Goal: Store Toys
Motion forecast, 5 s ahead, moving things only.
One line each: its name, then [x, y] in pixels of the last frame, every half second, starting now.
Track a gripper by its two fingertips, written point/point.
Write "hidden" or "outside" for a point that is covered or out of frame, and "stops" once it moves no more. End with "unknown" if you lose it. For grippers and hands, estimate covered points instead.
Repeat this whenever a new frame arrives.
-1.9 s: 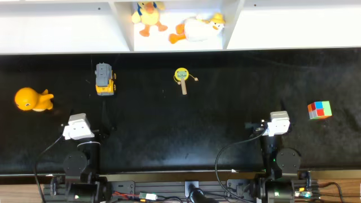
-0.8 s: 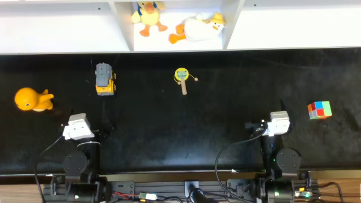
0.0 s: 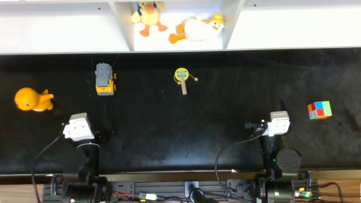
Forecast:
robot's left gripper: [75, 110]/[106, 106] [66, 115]/[99, 109] [69, 125]/[101, 118] [58, 131]/[90, 120] [60, 126]/[88, 112] [47, 129]/[71, 110] [43, 130]/[62, 109] [39, 132]/[61, 113] [30, 133]/[59, 121] [17, 126]/[50, 118] [6, 130]/[37, 116]

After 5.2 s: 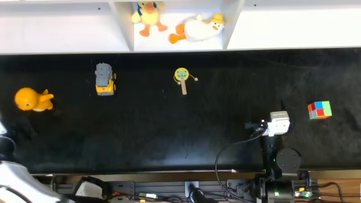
orange dinosaur toy: [33, 100] [33, 100] [33, 100] [33, 100] [33, 100] [32, 100] [31, 96] [28, 72] [24, 56] [20, 45] [26, 37]
robot's left gripper: outside/[29, 116] [4, 117]/[32, 108] [6, 106]/[37, 102] [6, 108]/[37, 104] [6, 104]/[37, 101] [17, 102]/[31, 101] [22, 99]/[26, 99] [17, 75]/[20, 75] [15, 64]/[18, 63] [8, 51]/[11, 50] [17, 41]/[20, 41]

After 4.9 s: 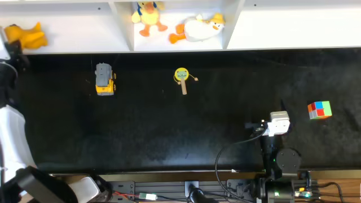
orange dinosaur toy: [25, 37] [27, 36] [29, 36] [33, 33] [36, 29] [38, 25] [40, 26] [39, 32] [36, 34] stops
robot's left gripper: [14, 41]/[16, 41] [17, 40]/[20, 39] [19, 39]/[21, 38] [23, 37]/[25, 36] [27, 32]/[30, 31] [30, 26]/[33, 25] [32, 28]/[35, 27] [30, 37]/[33, 37] [27, 36]/[29, 36] stops

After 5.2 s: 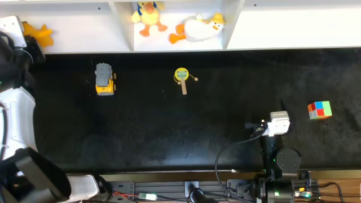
robot's left gripper: [26, 37]/[28, 37] [27, 37]/[30, 37] [26, 35]/[28, 34] [27, 33]/[30, 33] [29, 32]/[32, 32] [18, 34]/[44, 29] [18, 35]/[46, 29] [20, 42]/[50, 36] [31, 59]/[63, 54] [56, 89]/[87, 85] [81, 100]/[110, 99]

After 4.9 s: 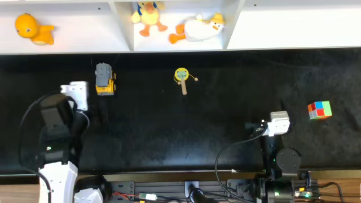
robot's left gripper: [75, 101]/[105, 99] [89, 97]/[116, 96] [90, 90]/[117, 89] [91, 86]/[117, 84] [91, 83]/[114, 81] [96, 82]/[108, 82] [95, 83]/[107, 83] [92, 83]/[100, 83] [91, 82]/[108, 81] [108, 85]/[128, 79] [98, 87]/[118, 76]

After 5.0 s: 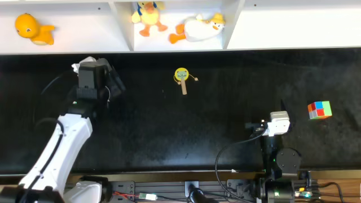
robot's left gripper: [98, 87]/[118, 76] [99, 84]/[118, 73] [98, 85]/[117, 74] [99, 83]/[118, 73] [99, 78]/[115, 70] [99, 78]/[114, 70] [100, 77]/[114, 70] [99, 77]/[114, 70] [101, 75]/[111, 70] [101, 75]/[111, 71] [96, 78]/[107, 74]

